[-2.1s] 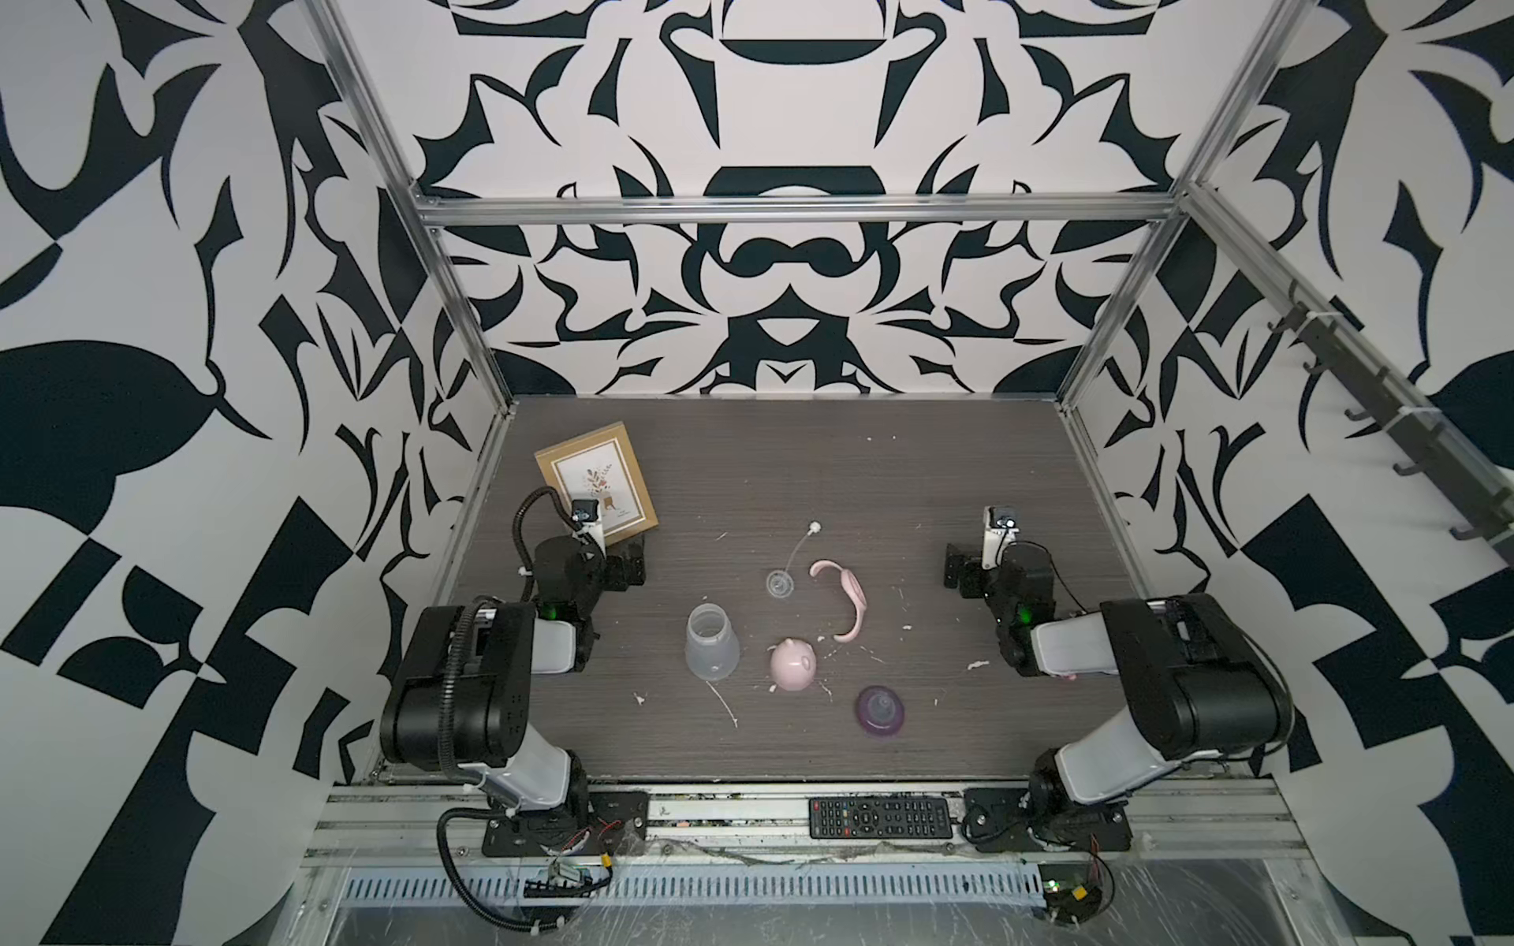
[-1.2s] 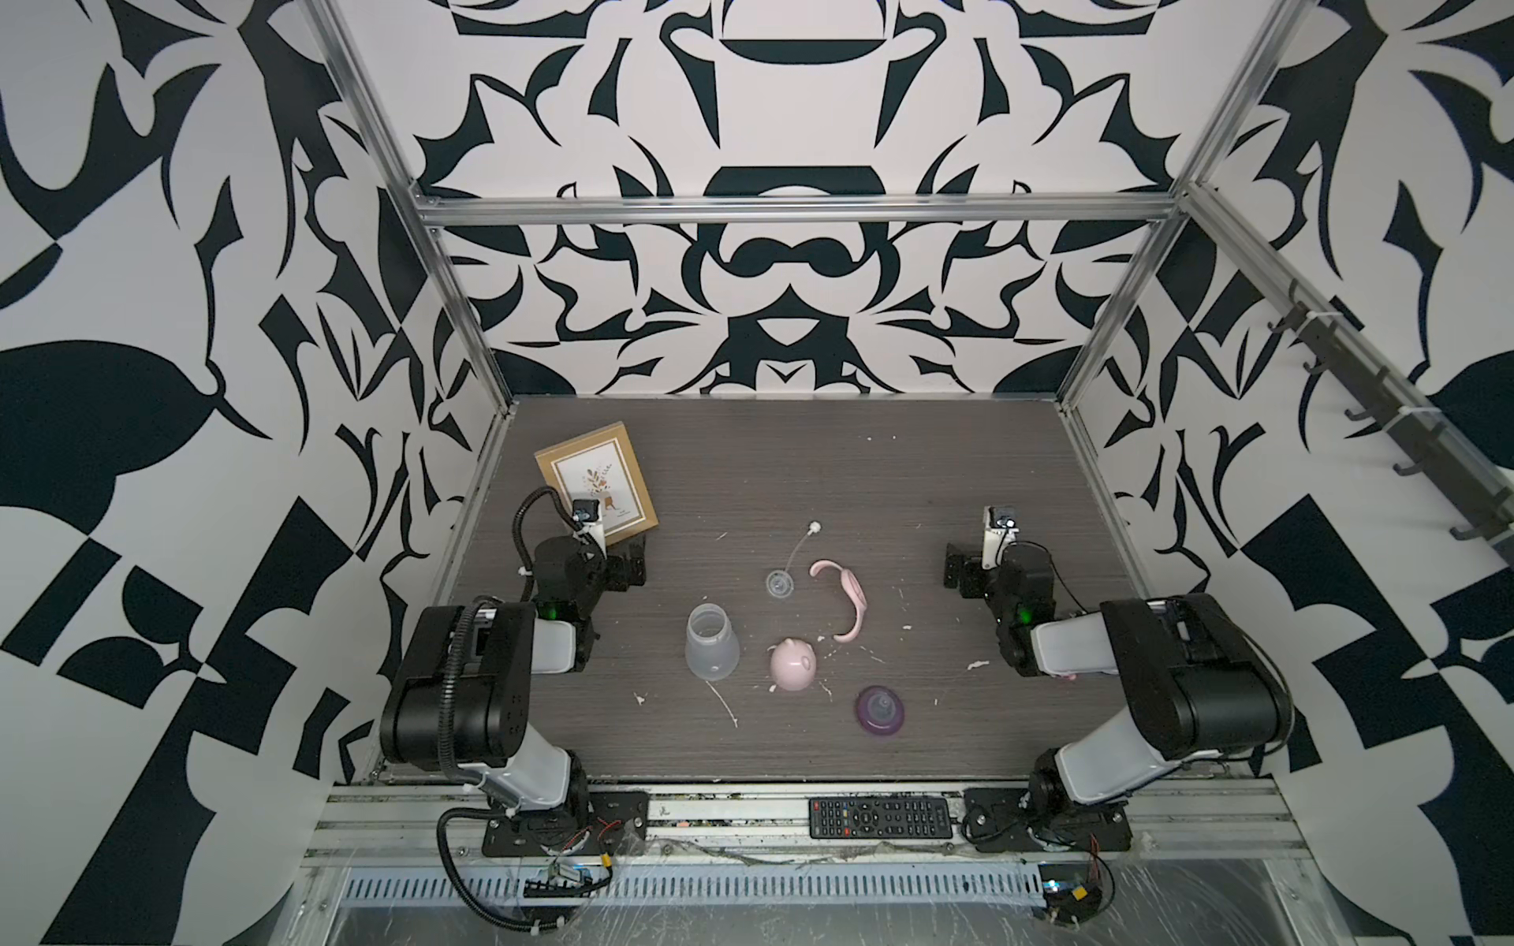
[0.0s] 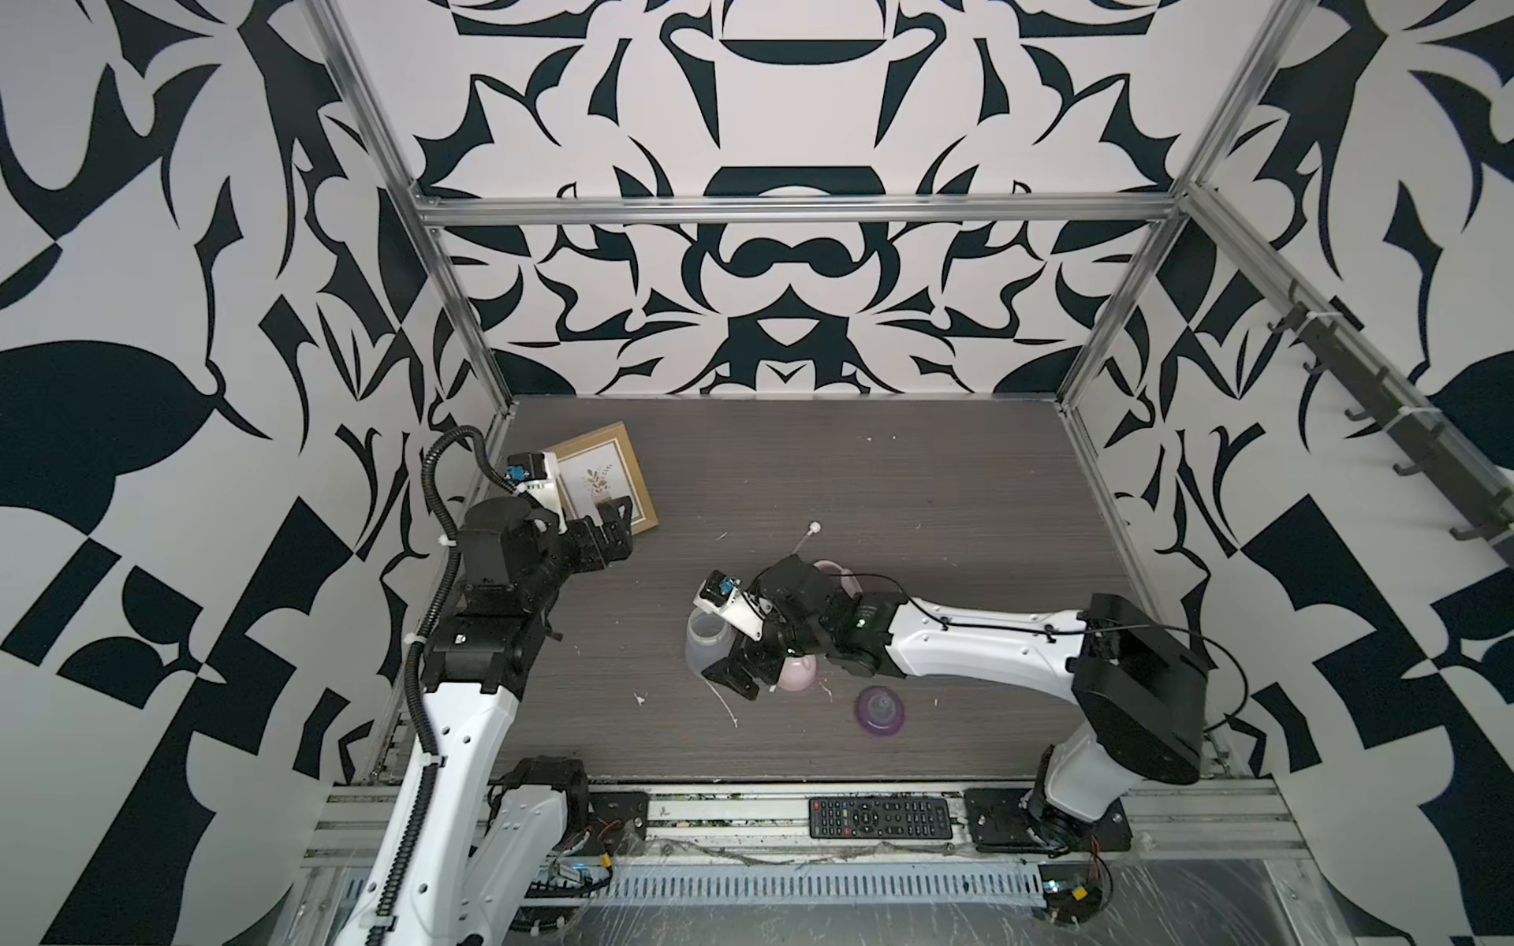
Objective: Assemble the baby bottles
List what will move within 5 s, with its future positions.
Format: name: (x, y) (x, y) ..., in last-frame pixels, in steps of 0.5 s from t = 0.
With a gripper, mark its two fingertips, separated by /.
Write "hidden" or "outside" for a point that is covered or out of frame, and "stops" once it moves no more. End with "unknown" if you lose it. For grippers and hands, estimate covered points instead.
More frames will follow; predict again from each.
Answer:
clear baby bottle body: (712, 641) (712, 641) (725, 620) (786, 537) (782, 547) (785, 548) (786, 543) (779, 539) (743, 538) (734, 546) (739, 554)
robot's left gripper: (566, 510)/(628, 501) (569, 527)/(630, 518) (595, 527)/(653, 529) (734, 543)/(770, 585) (778, 534)/(801, 586) (787, 542)/(804, 594) (791, 551)/(804, 596) (773, 544)/(797, 582) (725, 545)/(760, 579) (716, 554)/(752, 588) (718, 560)/(754, 594)
robot's right gripper: (708, 669)/(732, 612) (689, 654)/(713, 604) (693, 635)/(710, 604) (774, 521)/(800, 497) (768, 543)/(787, 521) (772, 545)/(787, 523) (771, 540)/(785, 520) (791, 548)/(826, 518) (852, 630)/(890, 627) (840, 627)/(858, 629) (866, 608)/(870, 609)

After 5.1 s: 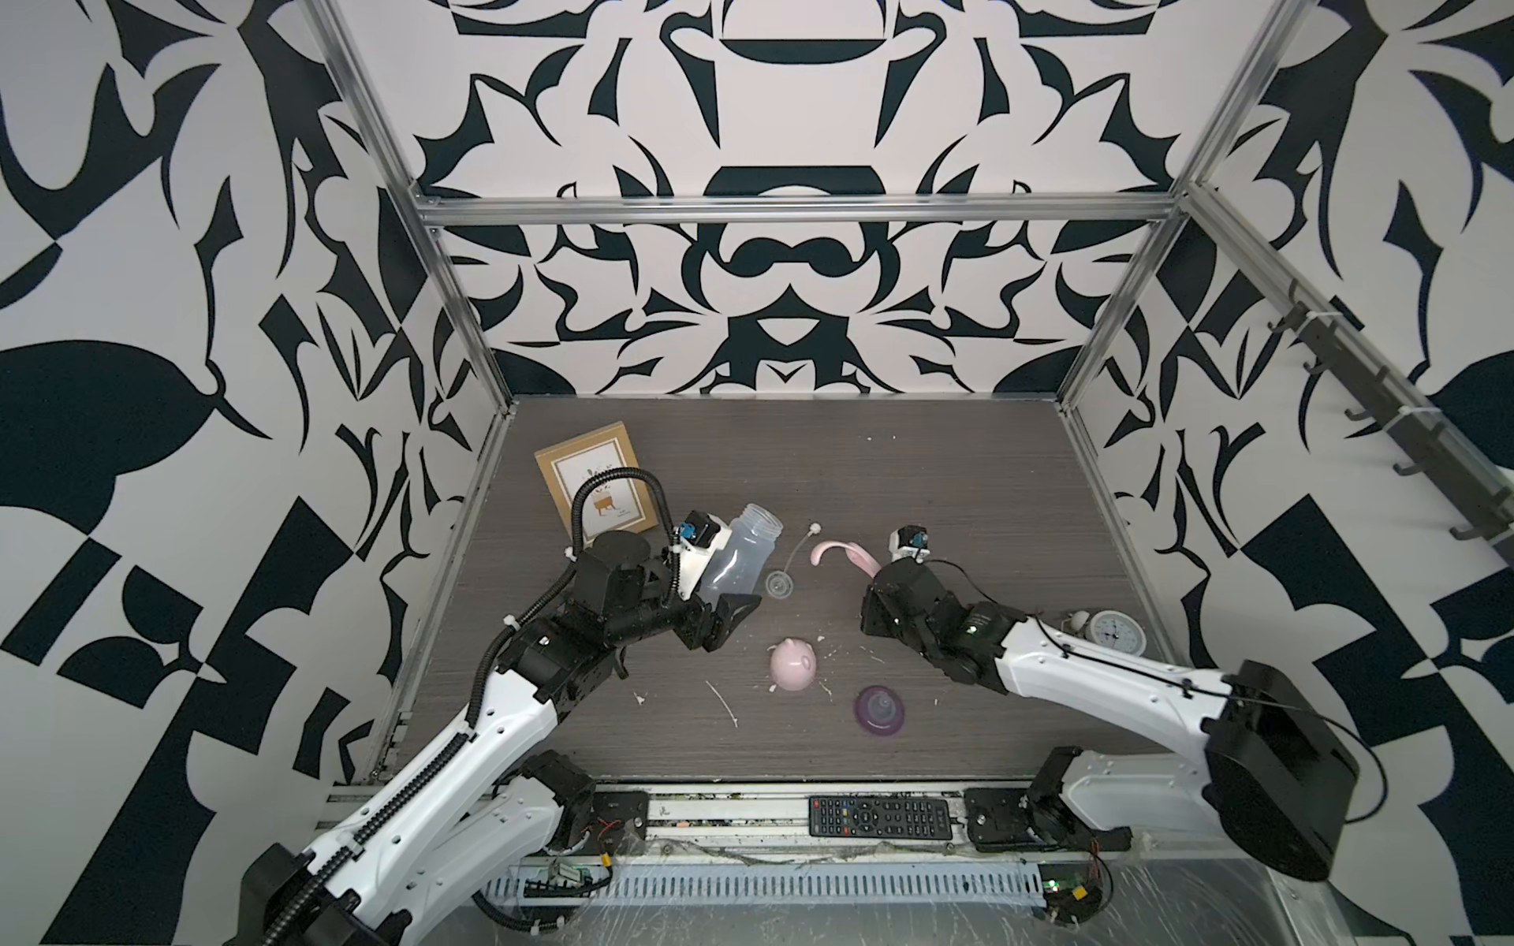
clear baby bottle body: (740, 556) (766, 577) (776, 572) (778, 571) (780, 570) (780, 569) (779, 568) (780, 566) (783, 565) (786, 563) (769, 541)
pink handle ring: (856, 565) (823, 513) (800, 527) (802, 534) (801, 537) (799, 539) (798, 537) (800, 536) (803, 534) (807, 532) (785, 516)
robot's left gripper: (723, 564)/(757, 598) (762, 582)/(783, 621) (781, 582)/(793, 624) (787, 580)/(796, 619) (790, 581)/(797, 620) (793, 581)/(796, 621) (794, 589)/(795, 628) (795, 589)/(794, 629) (795, 586)/(796, 625) (797, 578)/(800, 613) (799, 569)/(803, 604)
robot's right gripper: (870, 595)/(874, 596) (828, 518)/(832, 516) (803, 519)/(806, 516) (807, 521)/(811, 517) (807, 522)/(811, 519) (812, 520)/(815, 516) (810, 521)/(814, 517) (819, 504)/(823, 501) (817, 506)/(821, 503) (815, 518)/(819, 515) (812, 519)/(816, 515)

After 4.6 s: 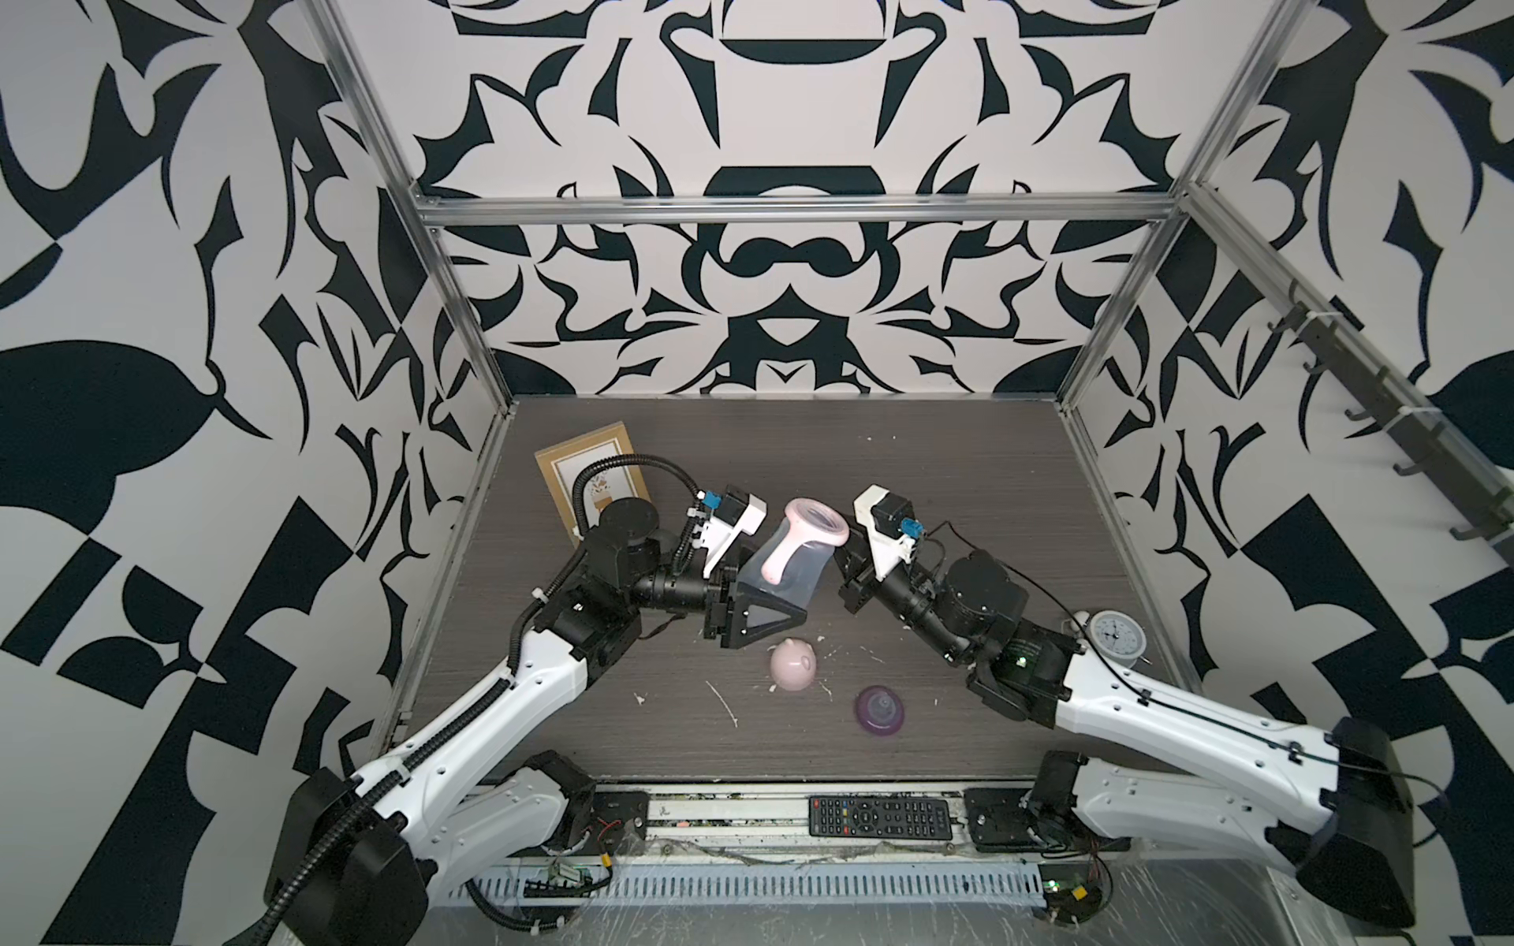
clear baby bottle body: (788, 563) (765, 535) (742, 508) (695, 544) (679, 566) (686, 577) (716, 587) (728, 595) stops
pink handle ring: (807, 532) (779, 512) (752, 491) (706, 526) (691, 546) (700, 556) (730, 568) (743, 578) stops
clear nipple with weighted straw: hidden hidden (785, 570) (784, 570) (782, 569) (781, 563) (781, 521) (768, 529) (755, 532) stops
robot's left gripper: (799, 576)/(802, 612) (799, 565)/(804, 600) (752, 516)/(782, 544) (692, 548)/(731, 581) (681, 563)/(721, 597) (691, 568)/(728, 605) (714, 575)/(747, 612) (729, 582)/(758, 624) stops
robot's right gripper: (815, 517)/(819, 514) (806, 525)/(818, 515) (785, 603)/(823, 555) (802, 583)/(820, 571) (779, 586)/(792, 581) (777, 574)/(780, 572) (784, 514)/(788, 512) (768, 517)/(770, 513) (757, 532)/(759, 528) stops

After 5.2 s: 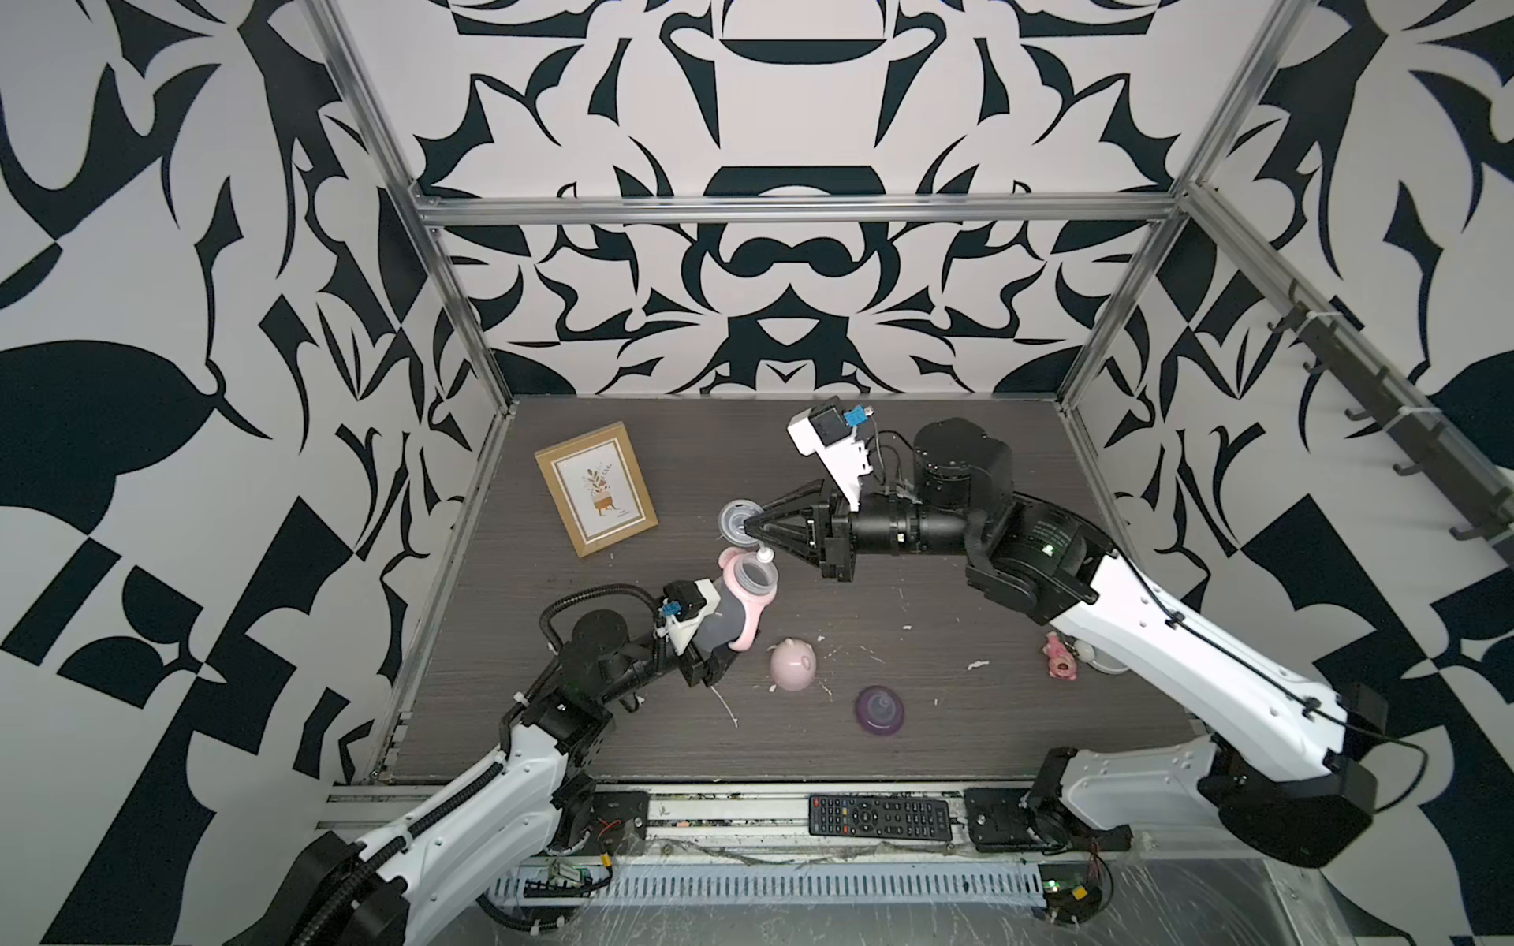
clear nipple with weighted straw: (743, 527) (738, 542) (736, 550) (732, 561) (731, 561) (735, 542) (734, 548) stops
robot's left gripper: (727, 584)/(756, 629) (726, 582)/(755, 627) (723, 570)/(754, 615) (715, 562)/(749, 608) stops
robot's right gripper: (747, 526)/(749, 521) (741, 539)/(743, 536) (745, 550)/(747, 547) (733, 567)/(736, 564) (729, 561)/(732, 558) (743, 533)/(745, 530) (741, 544)/(745, 541) (728, 558)/(745, 543) (744, 542)/(761, 527) (741, 543)/(752, 533) (764, 533)/(794, 508)

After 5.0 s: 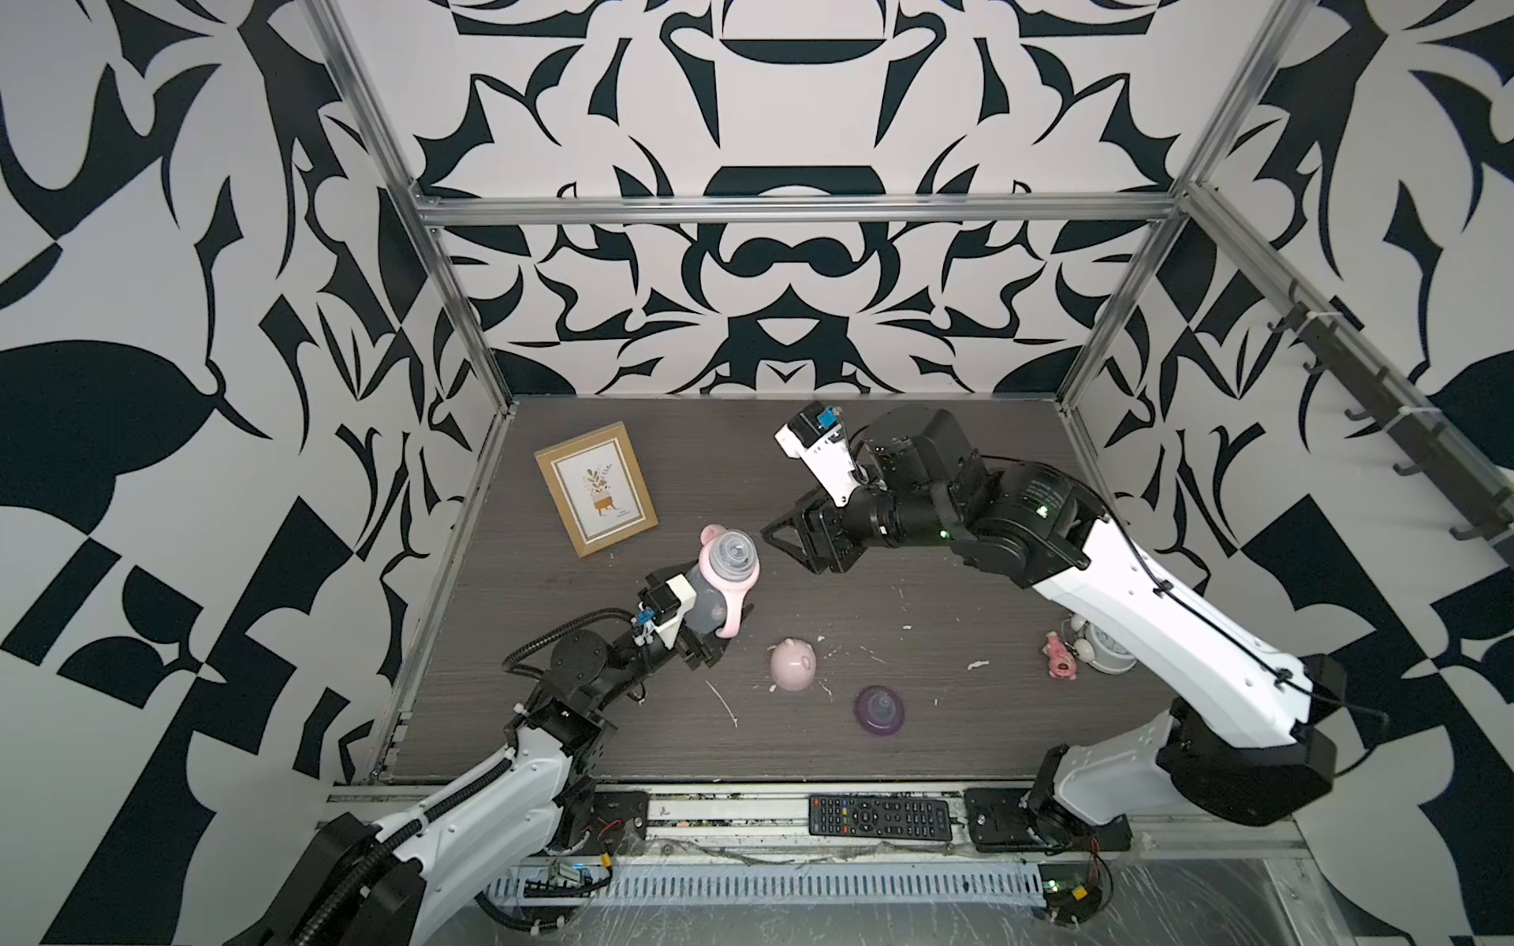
clear baby bottle body: (717, 589) (712, 591) (707, 598) (707, 598) (707, 598) (707, 600) (717, 610) (734, 622) stops
pink handle ring: (729, 575) (724, 577) (719, 584) (719, 584) (719, 586) (719, 587) (734, 596) (751, 608) (757, 613) stops
clear nipple with weighted straw: (736, 556) (729, 561) (726, 568) (726, 568) (726, 568) (726, 569) (739, 579) (761, 592) (771, 596) hidden hidden
purple screw collar: (878, 709) (878, 709) (878, 709) hidden hidden hidden hidden (810, 586) (785, 596) stops
robot's left gripper: (713, 559)/(748, 603) (709, 562)/(745, 607) (705, 570)/(740, 615) (705, 571)/(740, 615) (704, 573)/(739, 617) (703, 573)/(738, 618) (716, 584)/(747, 630) (740, 596)/(763, 648) (748, 597)/(767, 652) stops
robot's right gripper: (764, 533)/(794, 508) (858, 660)/(908, 631) (861, 702)/(913, 682) (856, 720)/(905, 701) (854, 720)/(900, 703) (857, 719)/(895, 705) (831, 664)/(869, 646) (794, 598)/(825, 567) (775, 612)/(802, 580) (766, 618)/(792, 585) (765, 619)/(790, 586)

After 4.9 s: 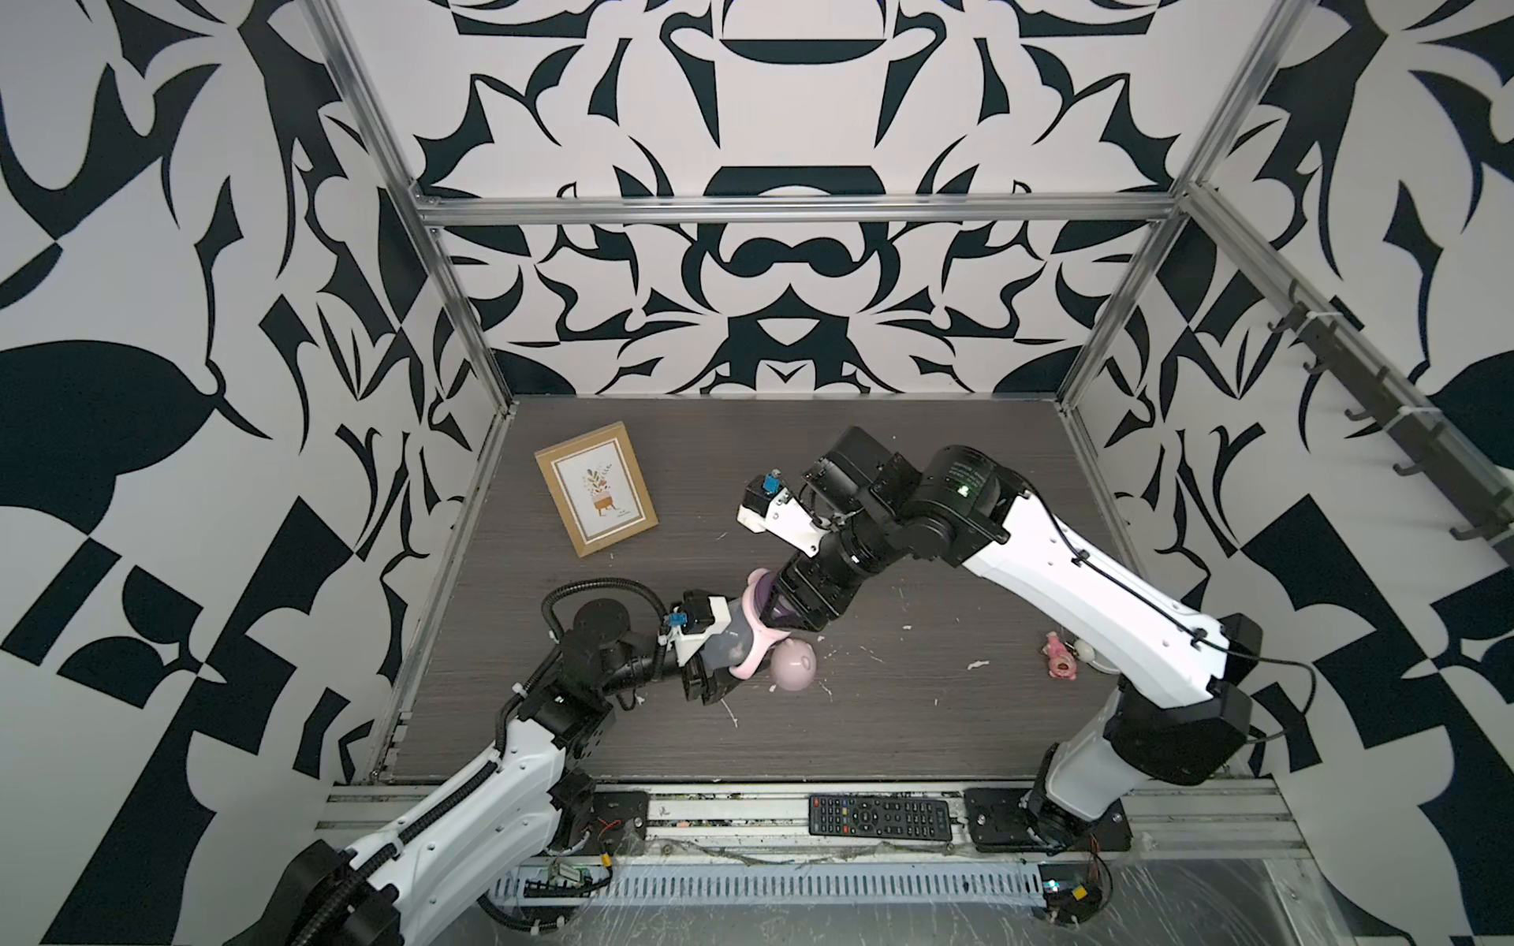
clear baby bottle body: (738, 629) (738, 629) (738, 634) (736, 634) (712, 591) (700, 568) (712, 568) (745, 616) (758, 630) stops
pink handle ring: (759, 620) (759, 620) (759, 624) (759, 624) (736, 584) (719, 565) (736, 558) (761, 608) (766, 625) stops
purple screw collar: (778, 601) (778, 601) (780, 605) (778, 605) (757, 575) (745, 563) (752, 546) (784, 590) (796, 606) stops
robot's left gripper: (751, 605)/(767, 660) (751, 604)/(767, 659) (751, 607)/(767, 662) (745, 606)/(762, 660) (700, 559)/(725, 604) (677, 537)/(699, 577) (700, 536)/(735, 578) (762, 581)/(777, 640) (772, 609)/(778, 668) stops
robot's right gripper: (765, 619)/(790, 587) (767, 614)/(793, 582) (766, 625)/(789, 594) (762, 622)/(788, 598) (739, 571)/(765, 582) (732, 544)/(747, 576) (756, 552)/(801, 558) (808, 658)/(838, 595) (797, 658)/(815, 586) (779, 649)/(794, 591) (779, 642)/(794, 592)

